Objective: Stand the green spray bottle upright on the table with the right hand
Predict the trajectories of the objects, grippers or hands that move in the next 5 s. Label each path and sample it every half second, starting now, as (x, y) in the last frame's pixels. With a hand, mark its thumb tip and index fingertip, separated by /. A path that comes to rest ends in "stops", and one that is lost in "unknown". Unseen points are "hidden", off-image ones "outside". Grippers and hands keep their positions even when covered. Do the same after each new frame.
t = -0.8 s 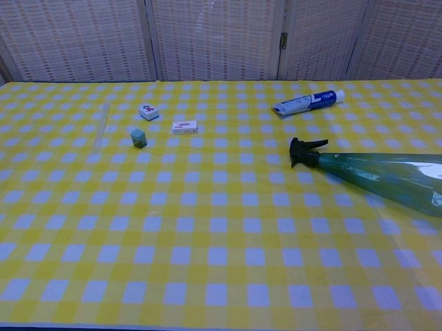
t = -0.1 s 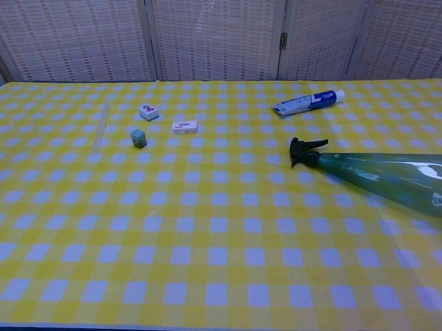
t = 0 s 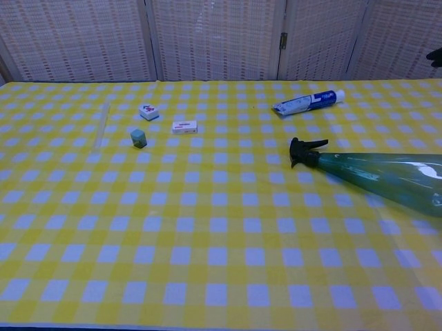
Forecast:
green spray bottle: (387, 175) (387, 175) (387, 175) (386, 178) (372, 161) (350, 131) (335, 116) (331, 133) (343, 135) (364, 144) (385, 154)
five-fingered robot hand: (441, 107)/(427, 57) (388, 154)/(365, 101) (365, 179)/(339, 127) (356, 185)/(335, 143) (333, 163)/(319, 125) (312, 126)/(304, 83) (317, 106)/(319, 54) (316, 133)/(317, 71) (334, 139)/(343, 60) (369, 143)/(387, 55) (405, 148)/(426, 57)

